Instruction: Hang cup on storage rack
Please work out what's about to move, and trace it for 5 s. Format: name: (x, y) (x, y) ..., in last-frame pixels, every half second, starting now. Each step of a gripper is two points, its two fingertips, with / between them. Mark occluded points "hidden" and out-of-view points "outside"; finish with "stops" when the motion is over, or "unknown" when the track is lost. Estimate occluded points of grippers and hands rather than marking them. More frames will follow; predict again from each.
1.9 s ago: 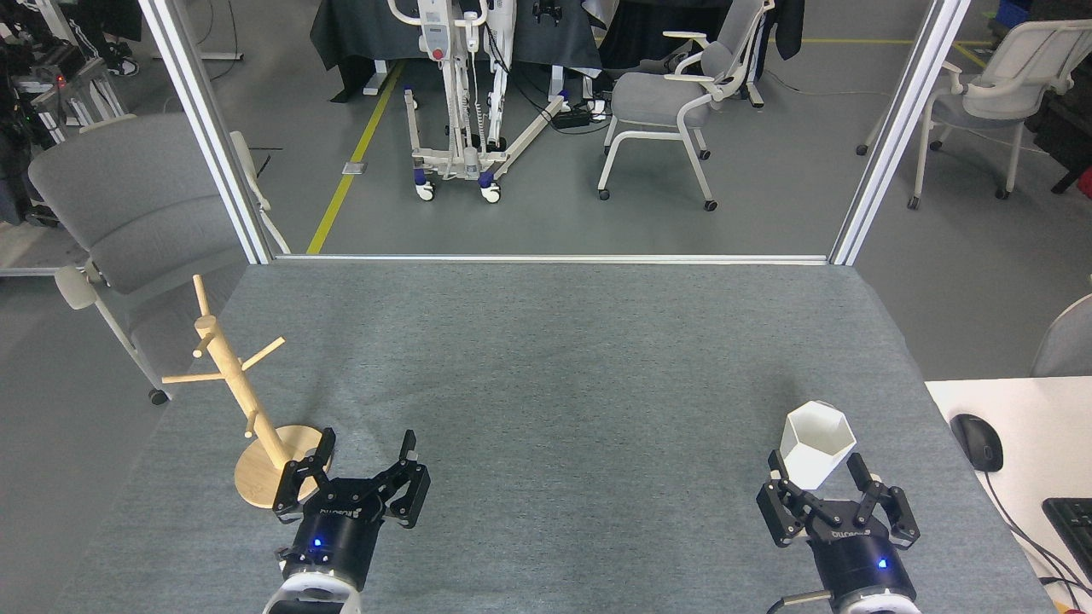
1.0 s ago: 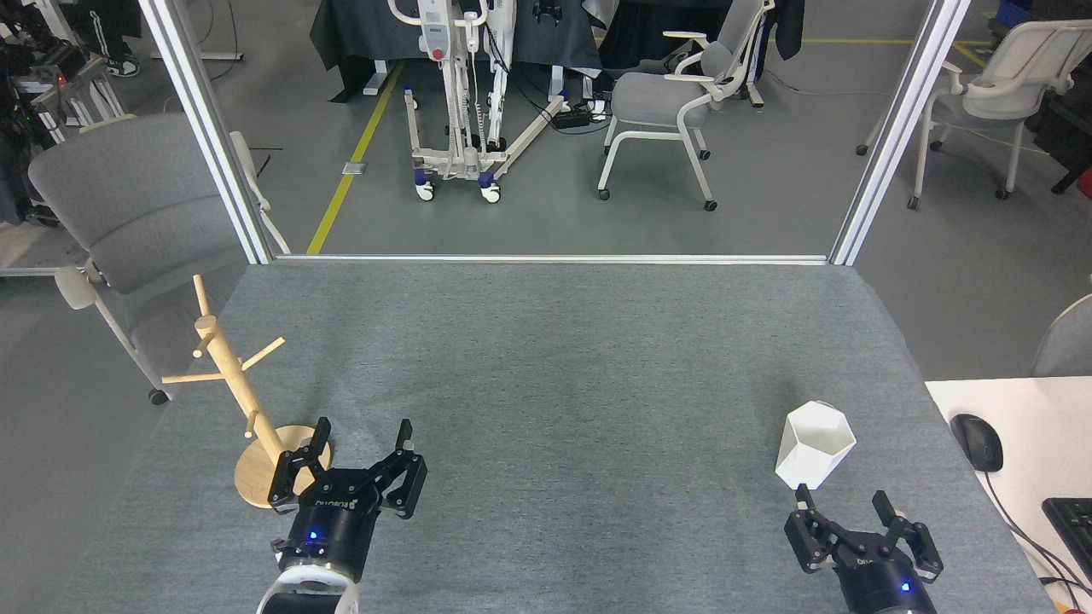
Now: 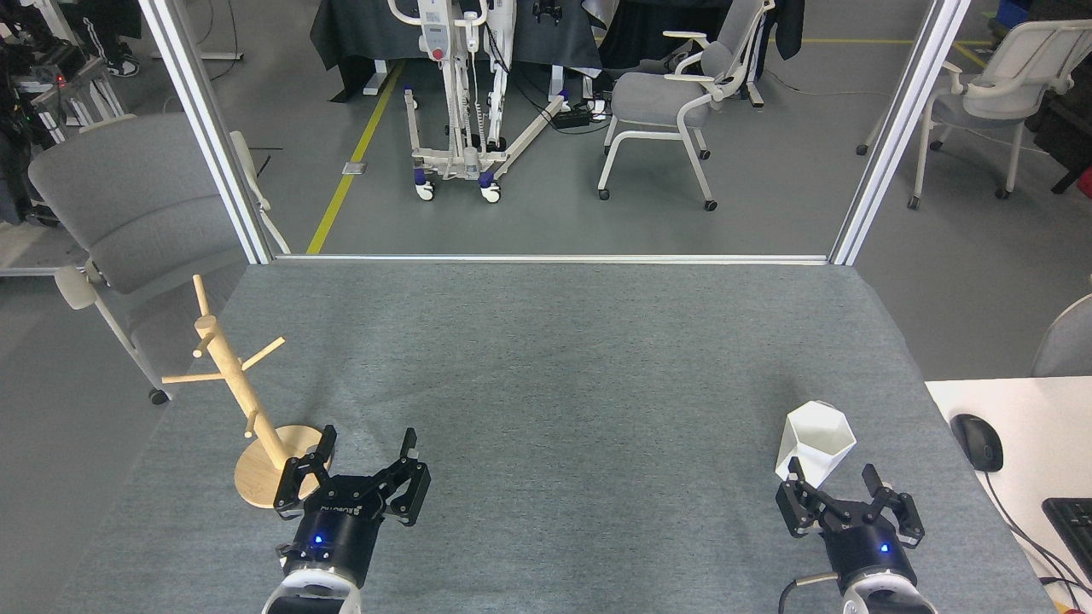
white hexagonal cup: (816, 445) (816, 445) (816, 445) (816, 445) (816, 445) (817, 442) (837, 400) (739, 334) (622, 368) (608, 388) (591, 404)
robot's left gripper: (340, 426)/(412, 429) (347, 428)/(419, 432) (354, 428)/(425, 432) (355, 432)/(426, 436) (359, 436)/(430, 441) (361, 436)/(432, 441) (370, 434)/(440, 441) (465, 436)/(530, 472) (560, 407)/(616, 454) (571, 402)/(628, 446) (582, 405)/(614, 430)
robot's right gripper: (866, 470)/(798, 465) (867, 457)/(799, 451) (862, 454)/(795, 448) (858, 447)/(792, 441) (855, 438)/(789, 431) (836, 430)/(803, 427) (862, 384)/(829, 380) (768, 329)/(734, 323) (640, 361)/(609, 355) (629, 381)/(599, 375) (601, 401)/(573, 396)

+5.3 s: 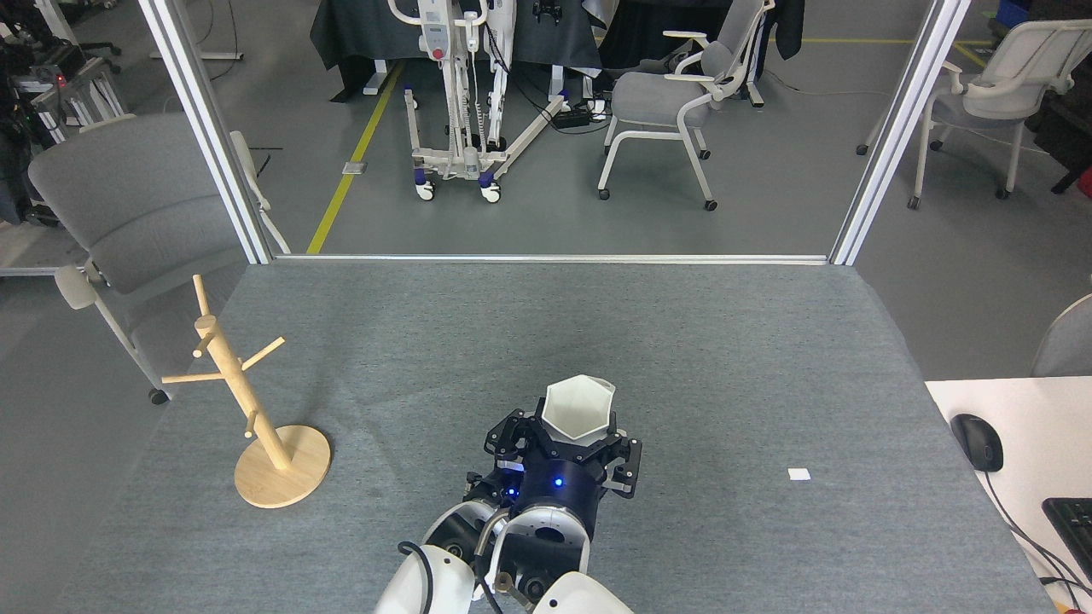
white hexagonal cup: (578, 414) (578, 416) (559, 439) (407, 487) (230, 498) (135, 440) (134, 405) (163, 408) (185, 415) (201, 421) (206, 421)
robot's left gripper: (594, 425)/(594, 425) (594, 428)/(594, 428) (588, 445)/(588, 445) (443, 491)/(443, 491) (250, 511)/(250, 511) (143, 420)/(143, 420) (135, 403)/(135, 403) (167, 405)/(167, 405) (147, 413)/(226, 430) (163, 436)/(242, 450) (191, 499)/(266, 509)
robot's right gripper: (592, 411)/(565, 407) (610, 416)/(535, 403) (610, 383)/(533, 370) (688, 320)/(612, 304) (836, 358)/(762, 350) (851, 435)/(777, 432) (845, 423)/(771, 417) (841, 418)/(768, 410) (837, 415)/(764, 406) (840, 412)/(767, 404) (833, 398)/(760, 390)

